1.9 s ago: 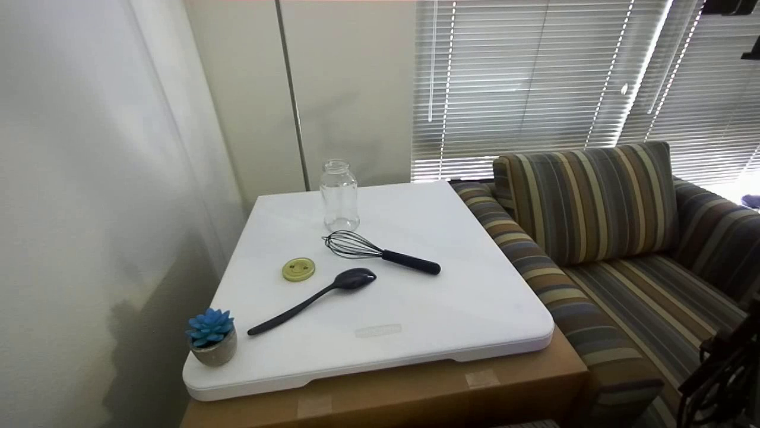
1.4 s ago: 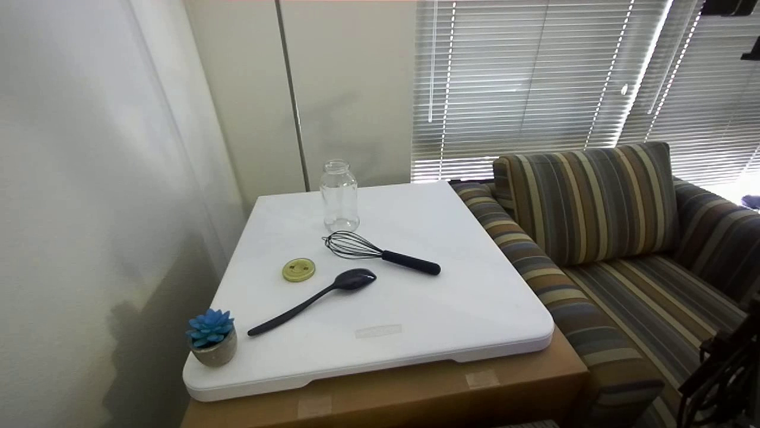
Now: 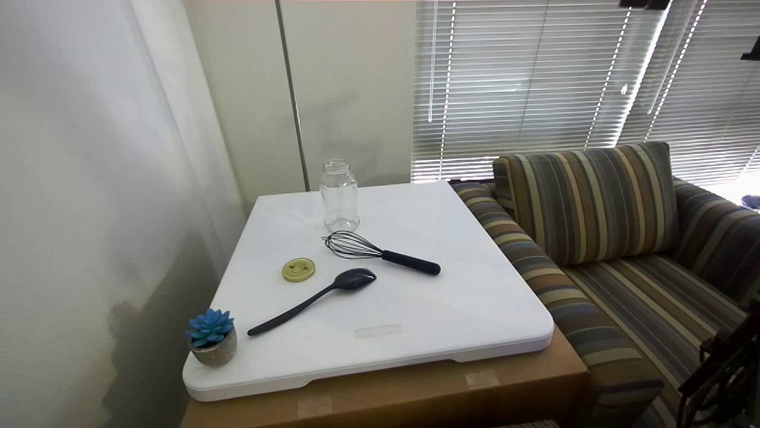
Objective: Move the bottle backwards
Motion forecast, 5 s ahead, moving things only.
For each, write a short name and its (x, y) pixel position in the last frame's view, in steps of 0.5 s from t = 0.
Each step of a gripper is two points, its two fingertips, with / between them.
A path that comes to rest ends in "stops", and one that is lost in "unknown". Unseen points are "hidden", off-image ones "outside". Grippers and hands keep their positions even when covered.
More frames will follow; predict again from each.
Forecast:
gripper: (647, 5)/(629, 4) (549, 48)/(526, 54) (537, 56)/(499, 60) (487, 102)/(435, 101) (481, 104)/(426, 99) (447, 109)/(396, 100) (448, 118)/(396, 112) (415, 154)/(367, 153) (402, 162)/(357, 159) (406, 163)/(363, 161) (395, 156)/(354, 153)

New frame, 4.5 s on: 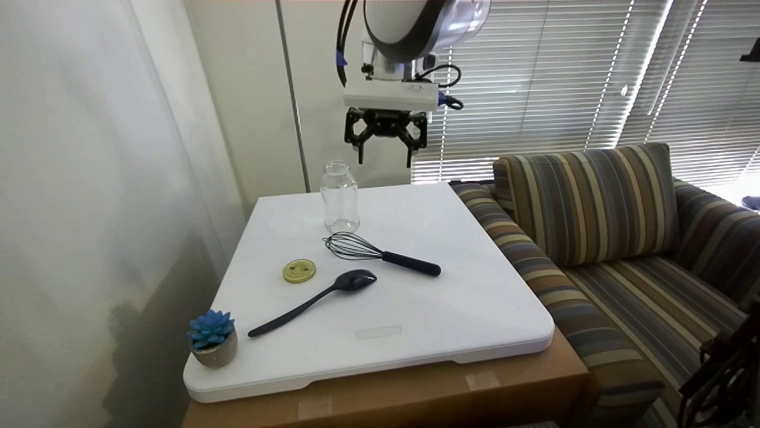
gripper: (406, 163)/(363, 160) (394, 156)/(354, 152) (397, 136)/(355, 135) (389, 151)/(347, 150) (377, 150)/(337, 147) (382, 156)/(344, 152) (383, 168)/(347, 162) (377, 167)/(342, 159) (371, 170)/(336, 160) (371, 175)/(336, 166) (373, 186)/(338, 177)

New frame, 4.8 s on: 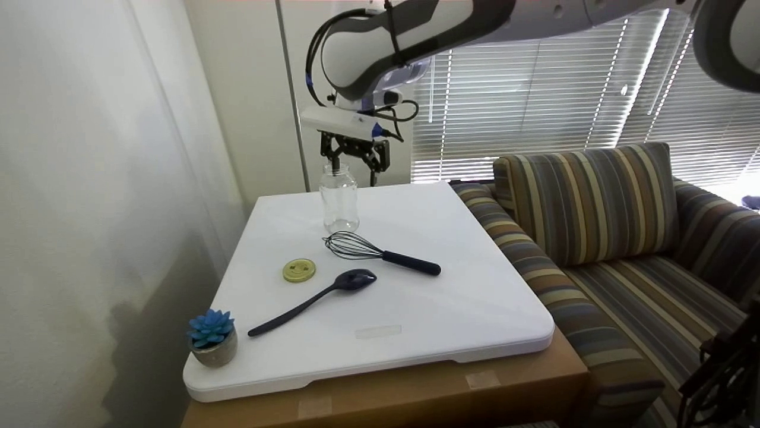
clear glass bottle: (340, 199) (340, 199) (342, 199) (343, 199) (350, 199) (365, 199) (380, 199) stops
gripper: (372, 183)/(338, 174) (375, 189)/(341, 181) (369, 191)/(347, 186) (362, 191)/(357, 189) (368, 189)/(363, 188) (396, 176)/(390, 177) (403, 180)/(397, 181) (407, 187)/(402, 188) (406, 187)/(400, 188) (403, 187)/(397, 187) (409, 186)/(388, 186)

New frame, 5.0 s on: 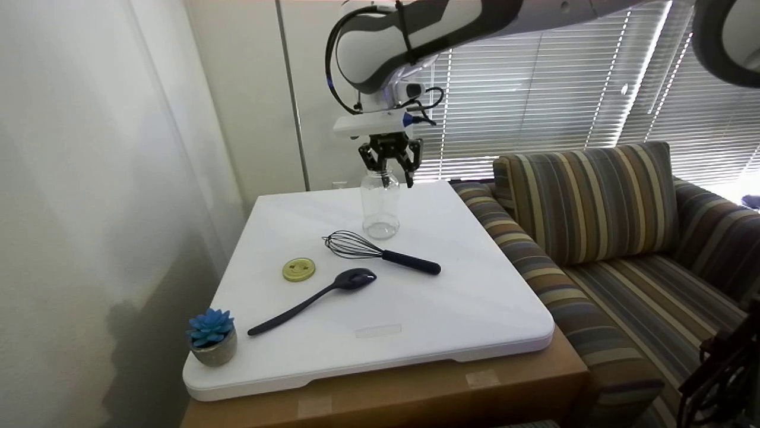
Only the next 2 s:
gripper: (409, 186)/(388, 186) (410, 174)/(374, 174) (404, 157)/(368, 155) (397, 115)/(359, 113) (396, 108)/(357, 105)

